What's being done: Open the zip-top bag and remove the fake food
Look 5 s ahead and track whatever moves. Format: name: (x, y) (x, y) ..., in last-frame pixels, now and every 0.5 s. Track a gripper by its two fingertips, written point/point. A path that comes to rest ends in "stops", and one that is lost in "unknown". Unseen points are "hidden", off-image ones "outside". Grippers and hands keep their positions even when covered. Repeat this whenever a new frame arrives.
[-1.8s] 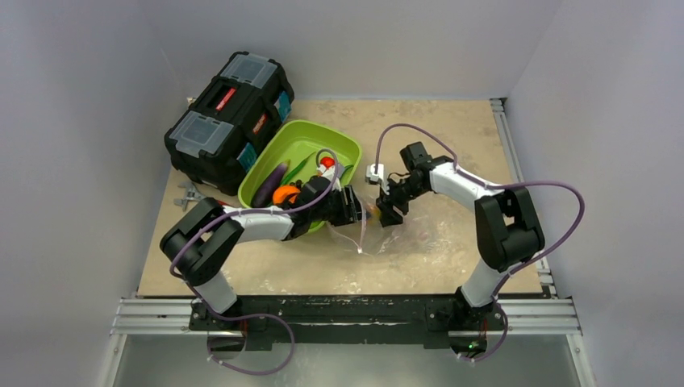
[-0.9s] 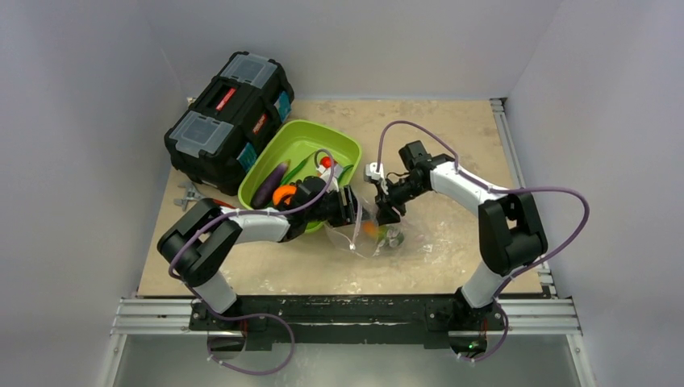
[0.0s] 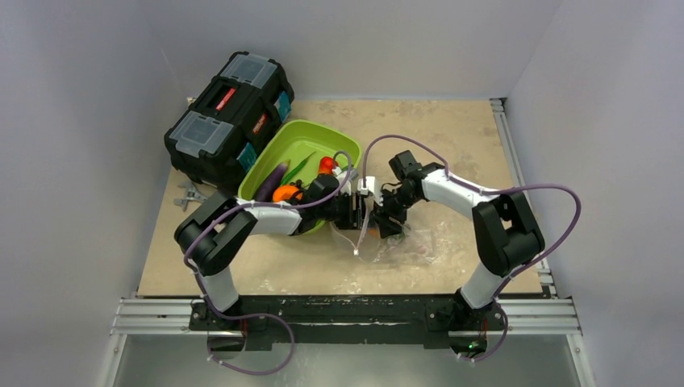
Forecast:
green and orange fake mango: (383, 231) (384, 235) (385, 235) (387, 234) (389, 234) (395, 237) (401, 241) (401, 240) (399, 238) (395, 234) (390, 232)
robot's left gripper: (368, 227)/(377, 227) (368, 229)/(378, 228) (364, 231)/(374, 231) (366, 231)/(376, 231) (371, 236)/(378, 236) (377, 239)/(382, 238) (386, 245)/(389, 245) (384, 240)/(386, 240) (376, 241)/(380, 241) (380, 243)/(387, 244) (376, 240)/(390, 240)
robot's right gripper: (381, 235)/(382, 222) (380, 233)/(379, 221) (383, 237)/(382, 221) (391, 242)/(393, 225) (388, 243)/(387, 230) (387, 240)/(384, 226) (388, 247)/(383, 226) (396, 232)/(395, 208) (415, 247)/(415, 240) (411, 246)/(411, 242) (403, 241)/(402, 236)

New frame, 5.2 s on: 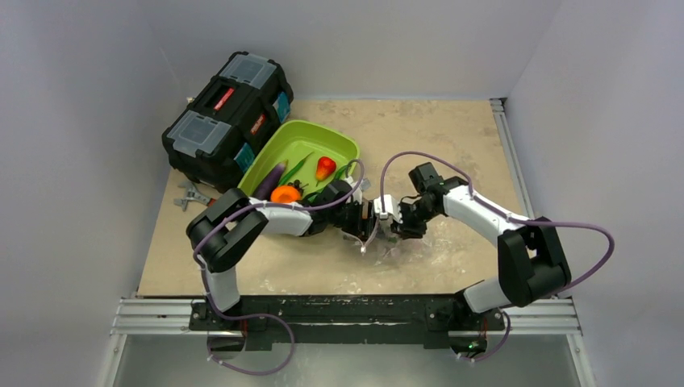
robot's left gripper: (372, 240)/(387, 239) (370, 238)/(385, 238) (364, 233)/(378, 233) (363, 234)/(376, 234) (363, 236)/(375, 235) (363, 234)/(376, 234) (367, 229)/(381, 224) (363, 229)/(372, 224) (360, 228)/(373, 221) stops
robot's right gripper: (400, 239)/(399, 232) (399, 239)/(398, 220) (389, 232)/(392, 212) (380, 228)/(380, 227) (383, 216)/(383, 216) (388, 226)/(389, 215) (382, 227)/(385, 216) (382, 224)/(384, 217) (382, 222)/(384, 218) (384, 221)/(385, 218) (391, 223)/(391, 223)

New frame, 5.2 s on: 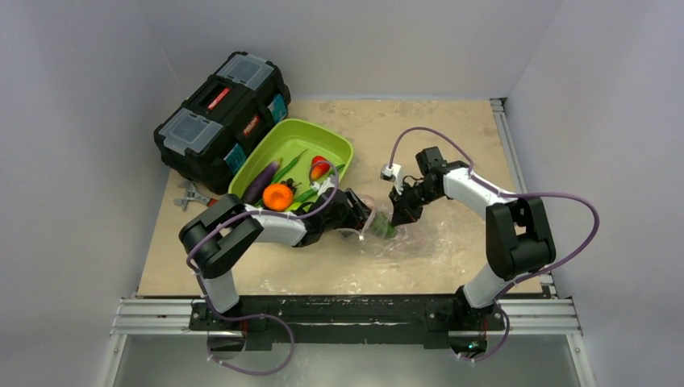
clear zip-top bag: (398, 229) (398, 230) (400, 230) (401, 230) (402, 227) (403, 225) (405, 220) (405, 214) stops
green and orange fake mango: (379, 223) (380, 223) (381, 221) (381, 219) (378, 219) (376, 219) (373, 219) (355, 212) (327, 198) (307, 186) (305, 192)
robot's left gripper: (365, 224)/(376, 215) (372, 220)/(383, 212) (379, 218)/(391, 211) (381, 216)/(394, 211) (380, 219)/(392, 216) (378, 219)/(390, 217) (371, 217)/(380, 213) (364, 214)/(372, 211) (333, 197)/(341, 194) (301, 177)/(313, 173) (285, 171)/(306, 166)
robot's right gripper: (392, 225)/(392, 225) (392, 226)/(392, 226) (392, 225)/(392, 225) (392, 223)/(392, 222) (395, 216)/(395, 216) (399, 211)/(399, 211) (400, 202)/(400, 202) (405, 191)/(405, 191) (409, 192)/(409, 192) (411, 193)/(411, 193) (410, 199)/(410, 199)

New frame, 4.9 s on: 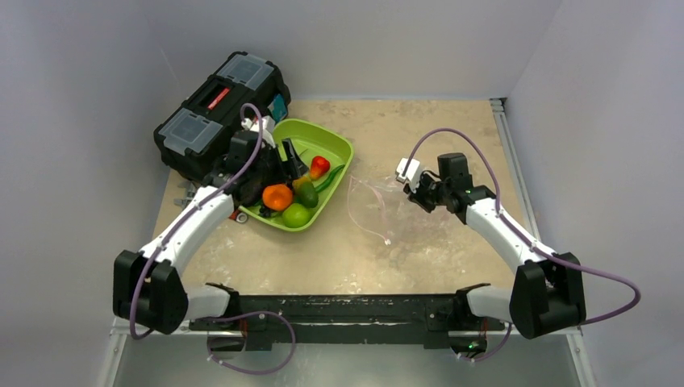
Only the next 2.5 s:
clear zip-top bag: (402, 213) (412, 217) (431, 215) (436, 211) stops
robot's left gripper: (287, 174)/(307, 169) (274, 163)/(299, 163) (264, 188)/(289, 197) (259, 190)/(285, 198) stops
robot's right gripper: (409, 198)/(409, 198) (423, 196)/(423, 196) (433, 201)/(441, 178) (425, 169)/(447, 144) (437, 156)/(463, 138) (441, 147)/(469, 136)

